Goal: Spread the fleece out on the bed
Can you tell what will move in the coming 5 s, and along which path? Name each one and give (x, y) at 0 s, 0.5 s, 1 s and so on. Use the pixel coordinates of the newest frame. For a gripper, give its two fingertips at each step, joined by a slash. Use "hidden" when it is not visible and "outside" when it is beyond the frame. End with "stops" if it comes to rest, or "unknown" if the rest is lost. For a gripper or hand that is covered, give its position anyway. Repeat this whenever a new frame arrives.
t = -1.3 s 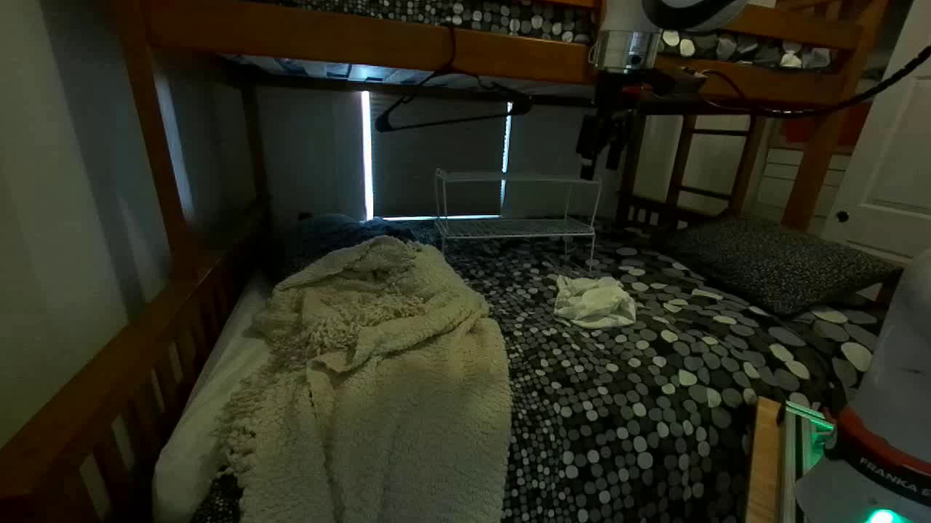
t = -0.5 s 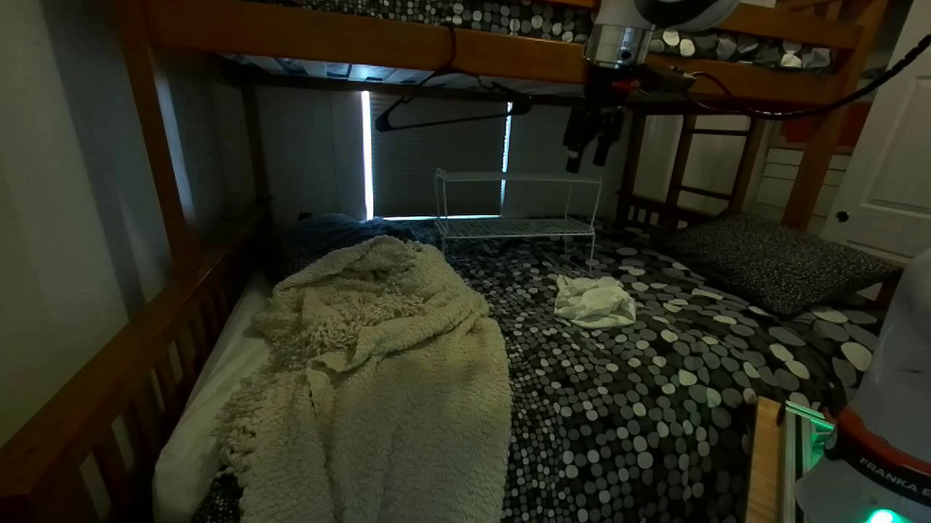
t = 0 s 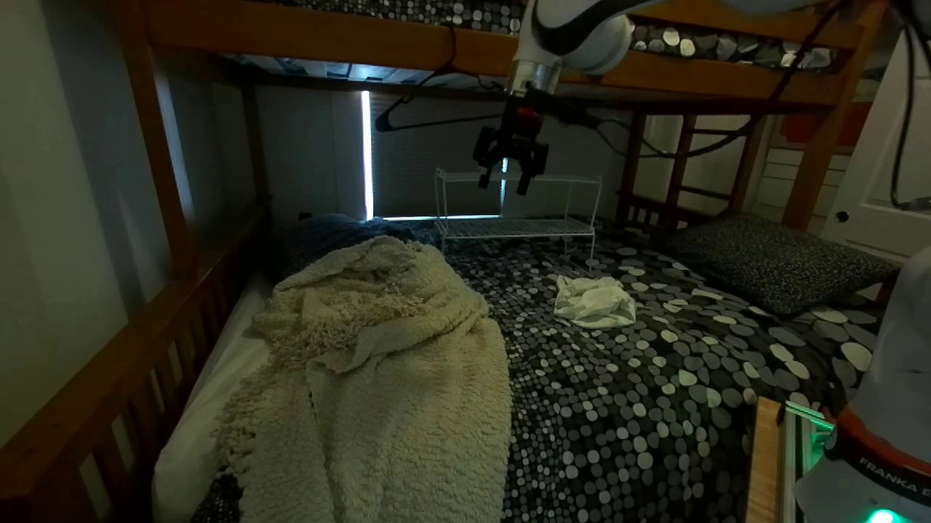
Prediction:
cream fleece blanket: (375, 392) (375, 392) (375, 392) (375, 392) (375, 392) (375, 392) (375, 392) (376, 392) (378, 391) (388, 389) (404, 385)
gripper: (521, 194)/(486, 189) (463, 243)/(421, 240) (449, 248)/(408, 248) (446, 257)/(405, 256) (437, 309)/(396, 309) (420, 324)/(388, 322) (405, 325)/(395, 324) (424, 330)/(423, 331) (476, 312)/(475, 313) (542, 285)/(541, 285) (609, 276)/(608, 277)

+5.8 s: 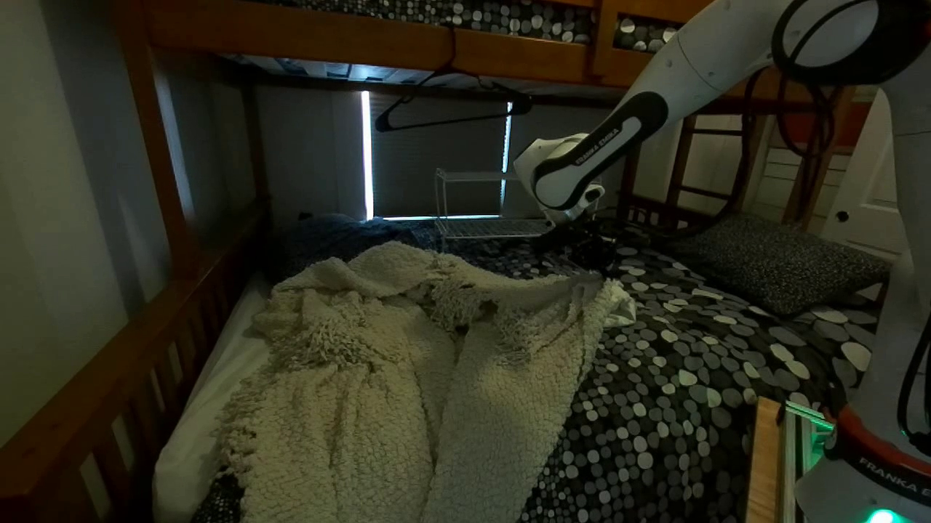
cream fleece blanket: (410, 384) (411, 384) (415, 385) (417, 385) (417, 385) (430, 381) (441, 379) (450, 381) (457, 382) stops
gripper: (612, 277)/(611, 277) (610, 276)/(609, 276) (600, 266)/(599, 266) (597, 261)/(596, 261) (597, 260)/(596, 260) (633, 250)/(632, 251) (655, 233)/(653, 233) (681, 238)/(680, 238) (714, 246)/(713, 245) (734, 257)/(733, 256) (751, 288)/(748, 287)

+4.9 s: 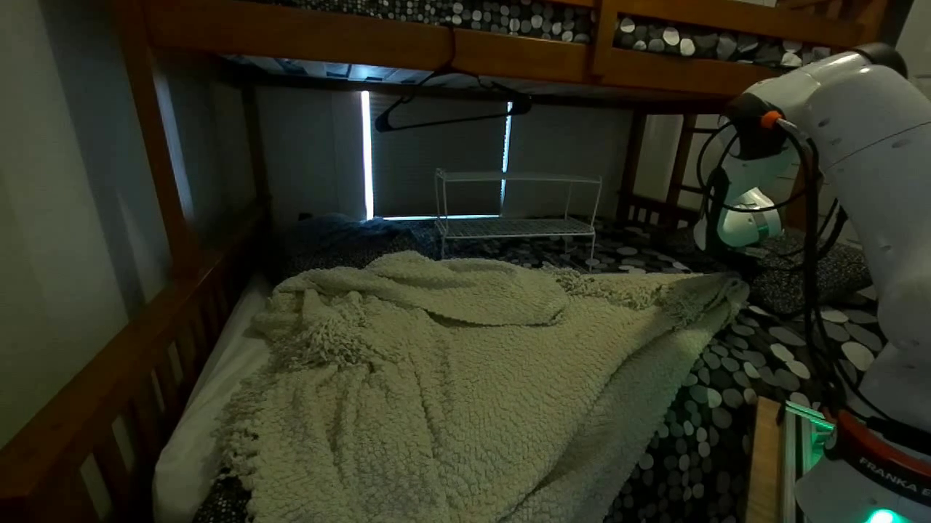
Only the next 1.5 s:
gripper: (749, 281)/(748, 281) (730, 266)/(716, 258) (664, 240)/(637, 228) (605, 247)/(574, 237)

